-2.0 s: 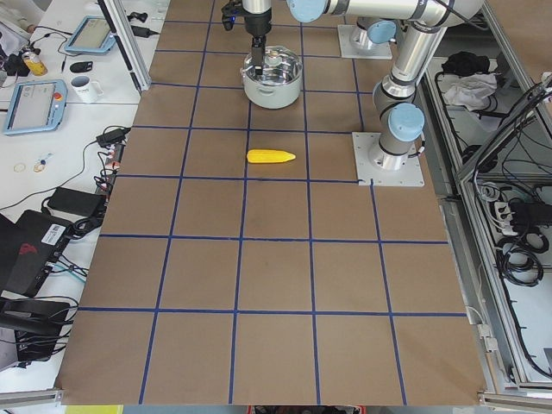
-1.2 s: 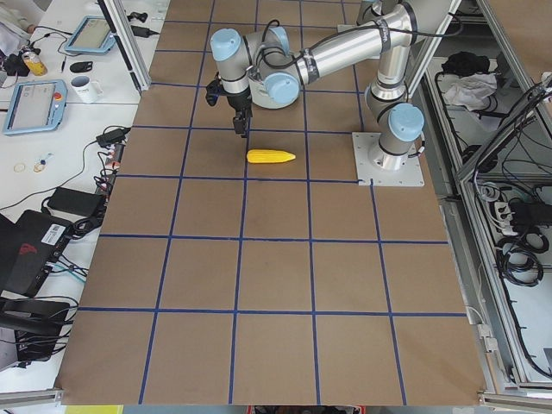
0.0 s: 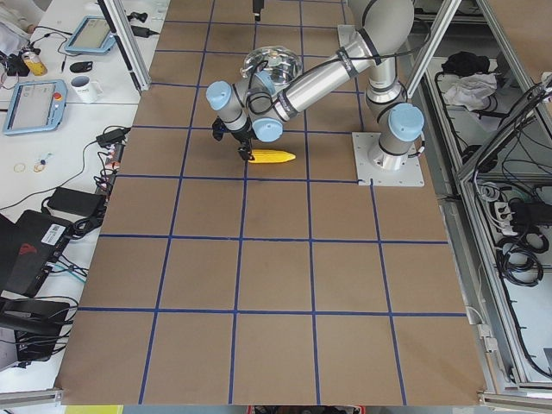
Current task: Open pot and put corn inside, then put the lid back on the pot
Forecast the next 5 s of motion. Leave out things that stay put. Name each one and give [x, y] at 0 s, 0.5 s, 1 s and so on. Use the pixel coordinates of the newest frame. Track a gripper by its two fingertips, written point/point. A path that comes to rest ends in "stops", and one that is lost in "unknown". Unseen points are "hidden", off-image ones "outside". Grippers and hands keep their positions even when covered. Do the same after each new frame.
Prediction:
yellow corn cob: [270, 156] [270, 156] [270, 155] [272, 150] [273, 145] [274, 133] [275, 121] [275, 109] [273, 98] stops
robot's left gripper: [255, 160]/[258, 141] [260, 161]/[263, 142] [263, 163]/[265, 144] [265, 161]/[265, 148] [267, 152]/[266, 143] [271, 134]/[269, 127] [270, 121]/[268, 114] [270, 116]/[268, 110] [267, 103]/[266, 97] stops
robot's right gripper: [256, 28]/[260, 16] [256, 50]/[261, 38] [263, 59]/[268, 47] [269, 63]/[274, 50] stops

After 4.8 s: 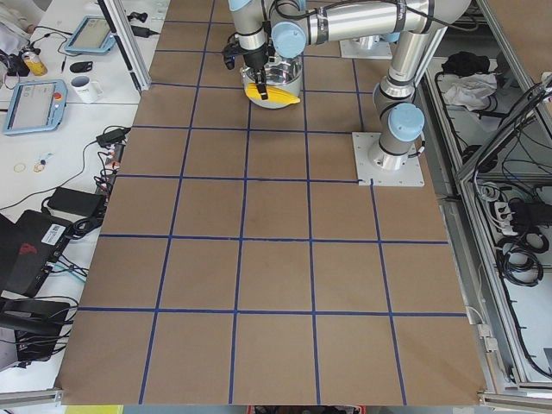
yellow corn cob: [272, 94] [272, 94] [274, 78] [277, 57] [276, 51] [273, 56] [269, 61] [269, 66] [269, 71] stops
glass pot lid: [272, 63] [270, 54] hidden hidden hidden hidden hidden hidden hidden hidden [267, 52]
robot's left gripper: [265, 100]/[265, 93] [266, 100]/[265, 94] [266, 91]/[266, 85] [272, 64]/[271, 58] [272, 52]/[272, 45] [267, 60]/[268, 54] [263, 66]/[264, 60] [261, 69]/[263, 56] [249, 66]/[252, 51] [235, 70]/[239, 54] [239, 69]/[241, 54]
robot's right gripper: [272, 61]/[274, 54] [269, 50]/[271, 43] [272, 14]/[273, 7] outside outside outside outside outside outside [275, 7]/outside [265, 42]/[266, 35]

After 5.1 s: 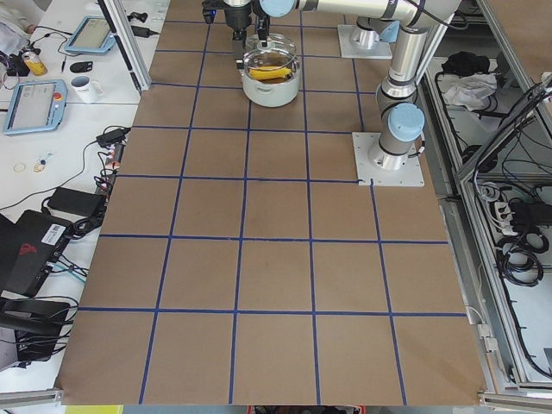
glass pot lid: [267, 52] [270, 60] stops
robot's left gripper: [241, 69]/[242, 54] [247, 71]/[248, 55] [249, 71]/[250, 56] stops
robot's right gripper: [265, 46]/[267, 39] [268, 55]/[270, 48] [271, 58]/[273, 50] [270, 58]/[271, 51] [269, 58]/[271, 51] [271, 58]/[273, 50] [271, 59]/[273, 51] [271, 59]/[273, 52] [271, 59]/[273, 51] [270, 60]/[273, 46] [271, 60]/[274, 46]

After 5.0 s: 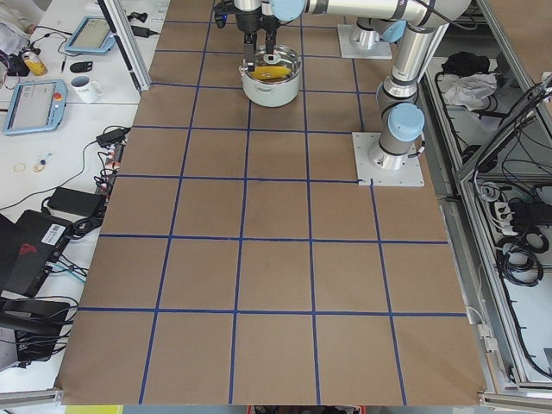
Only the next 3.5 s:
robot's left gripper: [252, 71]/[253, 55] [255, 63]/[256, 45] [258, 62]/[259, 44] [259, 64]/[260, 46] [260, 65]/[261, 48] stops
robot's right gripper: [271, 60]/[274, 46] [276, 65]/[278, 50] [275, 64]/[278, 50] [273, 33]/[275, 20] outside outside stops

